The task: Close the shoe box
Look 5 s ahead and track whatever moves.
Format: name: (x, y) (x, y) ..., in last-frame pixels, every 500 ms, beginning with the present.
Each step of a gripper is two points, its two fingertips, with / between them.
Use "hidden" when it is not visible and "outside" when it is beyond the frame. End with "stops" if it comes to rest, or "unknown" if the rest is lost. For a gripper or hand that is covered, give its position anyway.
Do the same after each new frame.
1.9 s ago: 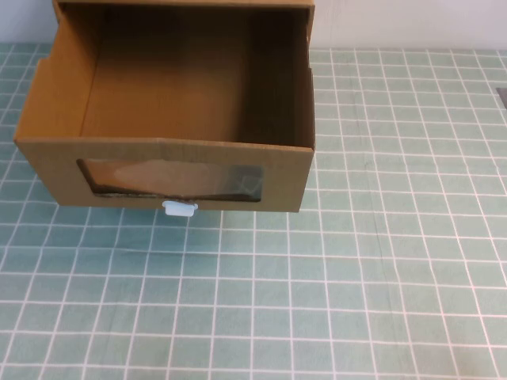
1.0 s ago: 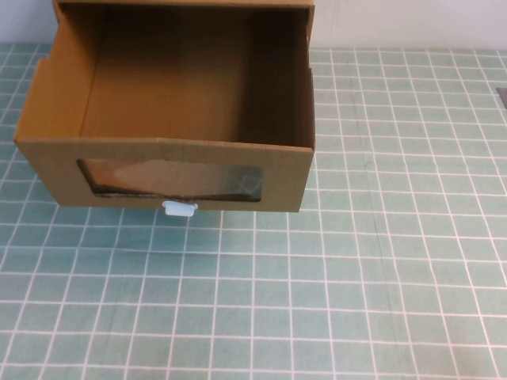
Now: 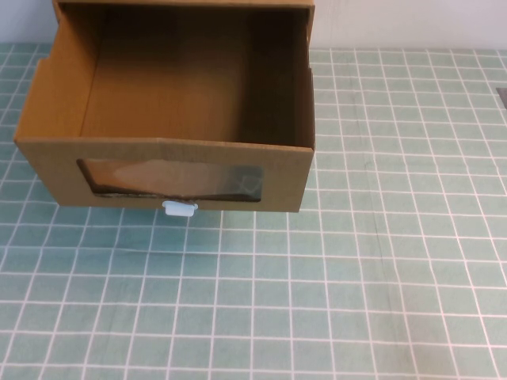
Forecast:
brown cardboard shoe box drawer: (169, 109) (169, 109) (169, 109) (169, 109) (169, 109) (169, 109) (169, 109) (169, 109) (169, 109) (169, 109) (172, 98)
right gripper: outside outside outside outside outside (412, 87)/(410, 72) (375, 108)/(371, 93) (286, 179)/(284, 166) (197, 250)/(198, 238) (162, 258)/(164, 248) (163, 222)/(166, 213)

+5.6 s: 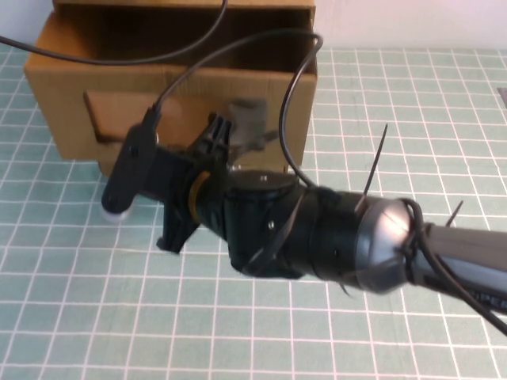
brown cardboard shoe box drawer: (176, 85) (183, 72) (189, 62) (195, 62) (192, 55) stops
left gripper: outside outside outside (170, 1)/(165, 0) outside outside outside (18, 193)/(17, 179) outside outside outside
right gripper: (166, 179)/(170, 171) (171, 146)/(175, 139) (175, 123)/(180, 116) (180, 117)/(185, 110) (176, 110)/(181, 103) (184, 100)/(187, 91) outside outside outside outside outside

